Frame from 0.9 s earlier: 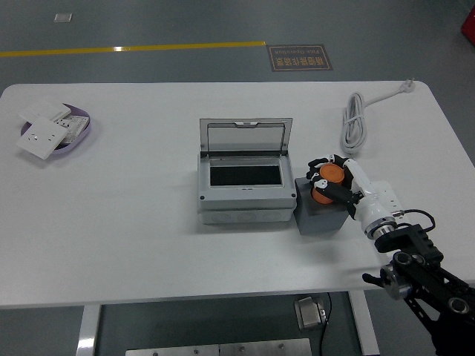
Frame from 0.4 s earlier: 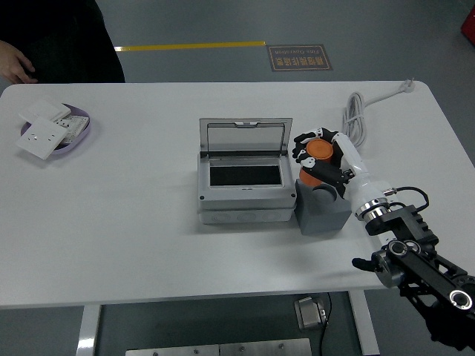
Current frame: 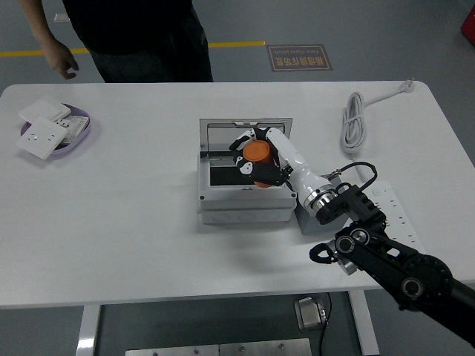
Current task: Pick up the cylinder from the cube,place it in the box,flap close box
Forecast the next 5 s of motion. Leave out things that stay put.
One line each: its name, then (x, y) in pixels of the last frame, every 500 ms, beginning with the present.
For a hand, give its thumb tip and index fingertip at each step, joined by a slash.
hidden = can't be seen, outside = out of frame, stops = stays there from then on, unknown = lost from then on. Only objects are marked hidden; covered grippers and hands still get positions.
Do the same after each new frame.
orange cylinder: (260, 163) (237, 161) (240, 164) (246, 170) (253, 177) (261, 180) (258, 176) (253, 174) stops
transparent hinged box lid: (246, 136) (246, 136) (246, 136) (246, 136) (246, 136) (246, 136) (246, 136) (245, 145) (245, 166) (246, 171) (246, 171)
white and black robot hand: (240, 166)/(230, 148) (211, 168)/(202, 154) (218, 176)/(209, 161) (225, 177)/(217, 157) (219, 144)/(221, 118) (217, 116)/(223, 94) (225, 115)/(233, 98) (230, 139)/(235, 119) (228, 169)/(230, 145) (272, 128)/(277, 109) (359, 116)/(353, 93)
human hand on the left: (77, 69)/(74, 76) (181, 86)/(175, 101) (219, 118)/(199, 150) (217, 119)/(199, 153) (217, 119)/(199, 153) (217, 119)/(199, 153) (217, 120)/(199, 153) (218, 125)/(198, 155) (211, 119)/(193, 146) (77, 36)/(73, 47) outside
human hand on the right: outside (268, 108)/(289, 126) (266, 119)/(291, 152) (262, 119)/(289, 154) (263, 120)/(289, 155) (264, 120)/(290, 156) (265, 120)/(290, 156) (267, 121)/(290, 157) (269, 119)/(295, 143) (154, 69)/(165, 84) outside

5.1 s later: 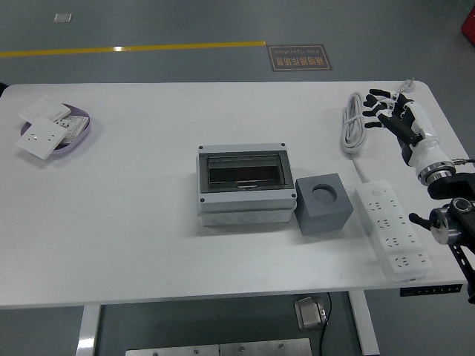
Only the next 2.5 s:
white and black robot hand: (378, 116)/(370, 91) (391, 105)/(387, 77) (392, 113)/(393, 77) (385, 115)/(385, 79) (382, 114)/(382, 76) (379, 115)/(379, 77)

